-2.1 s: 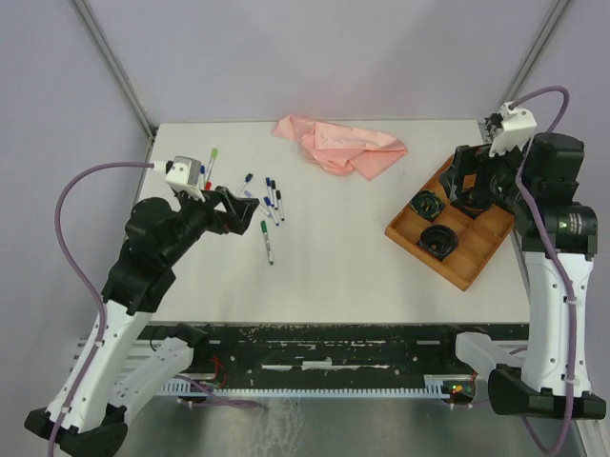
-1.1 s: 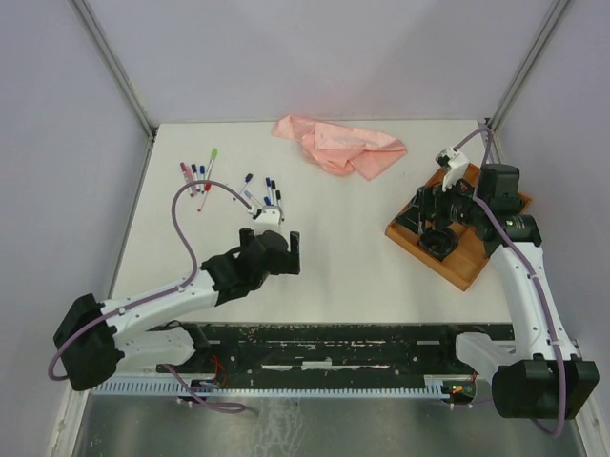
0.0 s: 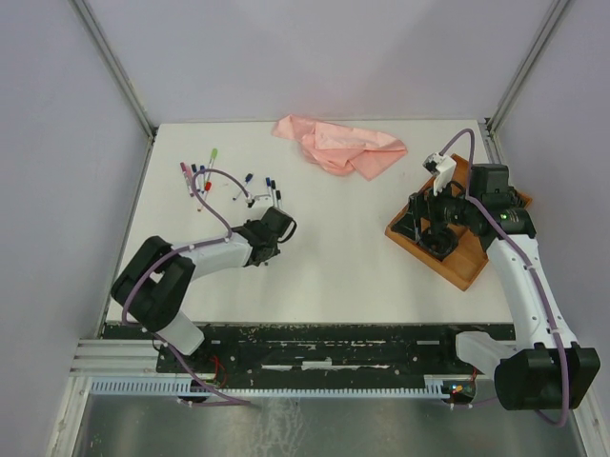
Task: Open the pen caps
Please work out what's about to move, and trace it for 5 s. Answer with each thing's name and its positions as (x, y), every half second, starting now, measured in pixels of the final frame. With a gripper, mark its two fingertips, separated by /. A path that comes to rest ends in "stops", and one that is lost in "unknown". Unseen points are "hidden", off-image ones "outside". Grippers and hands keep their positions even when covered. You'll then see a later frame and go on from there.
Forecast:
white pen body with green end: (266, 244) (266, 244) (266, 243) (269, 243) (292, 243) (311, 241) (326, 239) (340, 237) (350, 235) stops
green pen cap: hidden hidden hidden hidden (291, 220) (308, 216) (323, 214) (338, 212) (347, 211) stops
robot's left gripper: (260, 247)/(267, 246) (262, 246)/(268, 245) (265, 247)/(265, 247) (267, 243)/(267, 243) (298, 251)/(298, 251) (308, 240)/(308, 240) (334, 240)/(334, 240) (348, 234)/(348, 234) (352, 237)/(352, 237) (349, 237)/(353, 240) (350, 246)/(356, 251)
robot's right gripper: (392, 226)/(413, 211) (391, 227)/(411, 212) (388, 228)/(408, 212) (380, 229)/(397, 215) (368, 230)/(379, 220) (360, 223)/(366, 214) (357, 221)/(358, 211) (348, 231)/(347, 222) (343, 232)/(343, 229) stops

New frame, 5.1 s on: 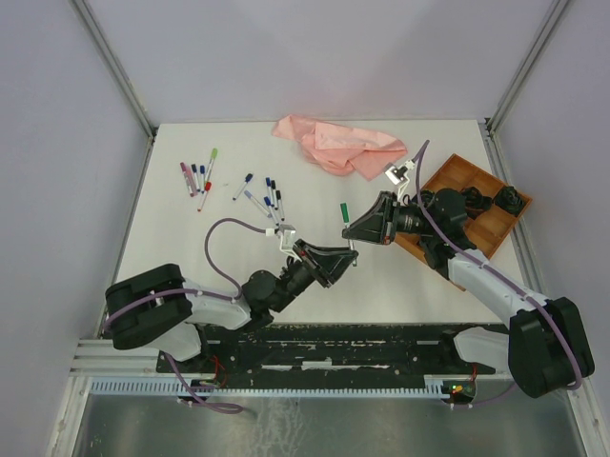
white pen body with green end: (349, 236) (350, 235) (350, 233) (350, 233) (350, 238) (351, 244) (349, 246) (345, 250) (342, 252) (349, 242) (345, 245)
robot's left gripper: (354, 249)/(357, 251) (358, 248)/(358, 248) (358, 246)/(358, 246) (340, 250)/(350, 257) (322, 216)/(332, 216) (329, 219)/(341, 215) (345, 217)/(346, 217) (292, 168)/(293, 167) (276, 170)/(277, 170) (311, 200)/(311, 199) (293, 198)/(293, 198)
robot's right gripper: (342, 232)/(342, 232) (340, 236)/(340, 234) (339, 238)/(339, 238) (339, 236)/(339, 236) (339, 244)/(339, 244) (341, 249)/(341, 249) (342, 250)/(342, 250) (334, 255)/(334, 255) (334, 257)/(334, 257) (347, 245)/(347, 245) (342, 249)/(342, 249)

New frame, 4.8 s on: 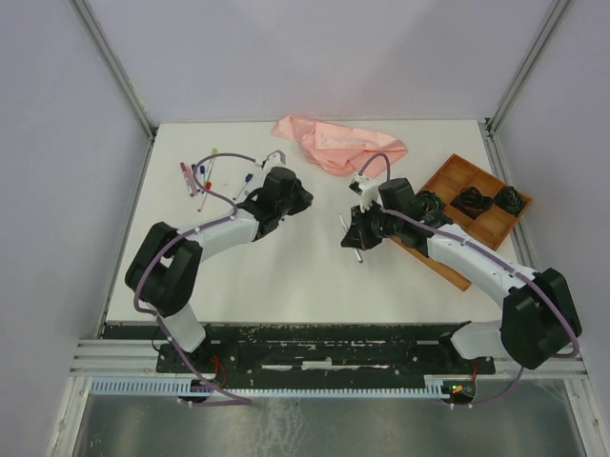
white pen body with green end: (351, 238) (338, 254) (276, 269) (258, 272) (247, 273) (236, 274) stops
robot's left gripper: (308, 197)/(309, 196) (264, 220)/(265, 220) (217, 230)/(218, 229) (205, 239)/(205, 238) (201, 237)/(205, 234) (197, 237)/(208, 228) (199, 238)/(210, 228) (197, 236)/(211, 223) (210, 218)/(227, 205) (229, 198)/(244, 189) (237, 181)/(255, 179)
robot's right gripper: (345, 242)/(345, 242) (332, 259)/(332, 259) (271, 274)/(271, 274) (230, 275)/(230, 275) (232, 275)/(236, 274) (233, 271)/(238, 269) (233, 271)/(239, 268) (236, 271)/(242, 268) (258, 245)/(264, 240) (329, 221)/(335, 208) (351, 222)/(359, 209)

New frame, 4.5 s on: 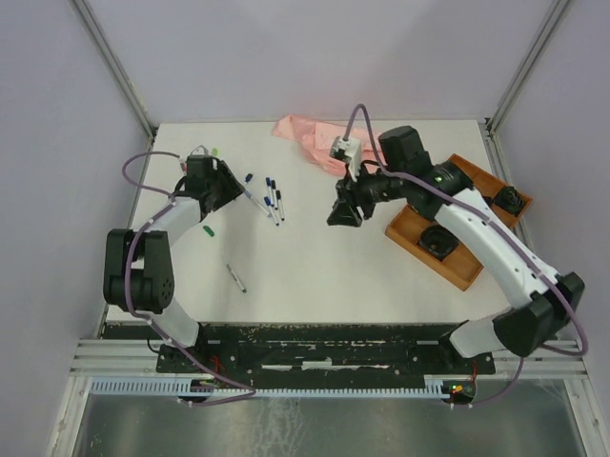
white pen body with blue end: (241, 189) (241, 189) (241, 189) (239, 188) (232, 190) (268, 216) (299, 232) (314, 228) (315, 227) stops
blue pen cap: (249, 178) hidden hidden hidden hidden hidden (293, 216) (307, 215) (309, 214) (309, 215) hidden
robot's left gripper: (229, 198)/(243, 189) (237, 180)/(255, 179) (240, 182)/(250, 183) (240, 186)/(243, 186) (231, 184)/(231, 184) (262, 193)/(262, 193) (298, 226)/(298, 226) (315, 225)/(315, 225) (317, 225)/(317, 225) (305, 212)/(318, 214) (315, 213)/(322, 214)
robot's right gripper: (328, 221)/(334, 208) (351, 222)/(359, 209) (351, 222)/(358, 209) (350, 222)/(357, 208) (348, 223)/(355, 210) (339, 232)/(343, 220) (325, 239)/(327, 223) (314, 245)/(319, 232) (314, 245)/(314, 245) stops

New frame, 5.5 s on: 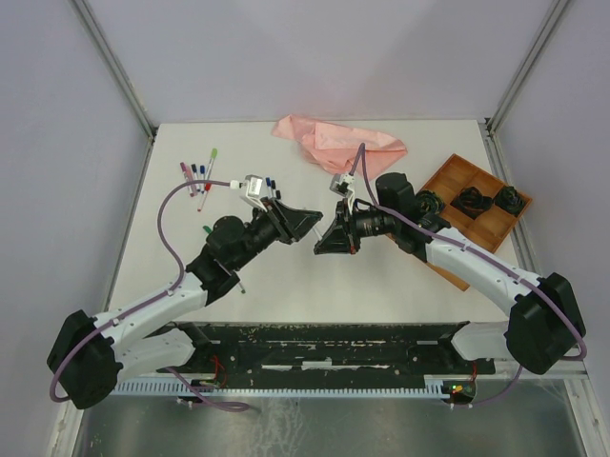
white pen body with blue end: (318, 233) (318, 233) (321, 238) (321, 236) (320, 236) (320, 237) (315, 232) (312, 246) (316, 248) stops
robot's left gripper: (314, 212)/(320, 212) (317, 213)/(319, 213) (321, 219)/(323, 220) (319, 216)/(320, 216) (312, 215)/(317, 216) (314, 218)/(317, 218) (309, 210)/(310, 210) (250, 152)/(251, 151) (236, 225)/(238, 223) (221, 228)/(222, 227) (214, 224)/(215, 223)

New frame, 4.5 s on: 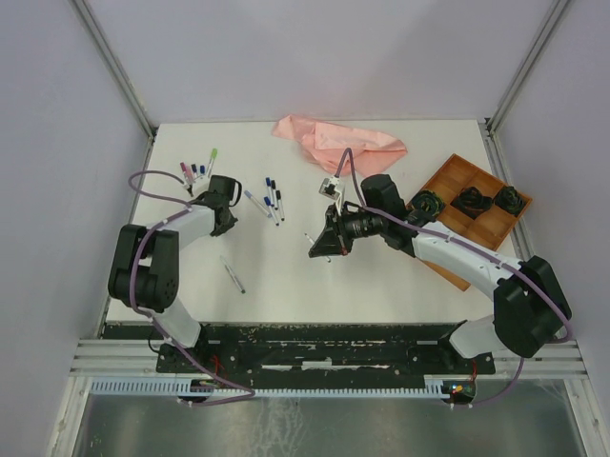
white pen body with blue end: (317, 248) (317, 248) (317, 248) (317, 248) (317, 248) (298, 252) (272, 258) (245, 261) (241, 263) (239, 265) (238, 267)
robot's left gripper: (221, 228)/(222, 227) (214, 224)/(215, 223) (213, 225)/(215, 223) (212, 225)/(215, 223) (211, 225)/(216, 222) (209, 211)/(216, 205) (195, 199)/(212, 189) (163, 228)/(184, 220) (160, 238)/(181, 229) (161, 241)/(182, 232) (161, 243)/(183, 234)
robot's right gripper: (310, 252)/(310, 252) (311, 252)/(311, 252) (311, 252)/(311, 252) (311, 252)/(311, 252) (311, 252)/(311, 252) (310, 253)/(310, 253) (277, 264)/(277, 264) (245, 265)/(245, 265) (245, 265)/(247, 264) (239, 268)/(243, 265) (235, 268)/(240, 265)

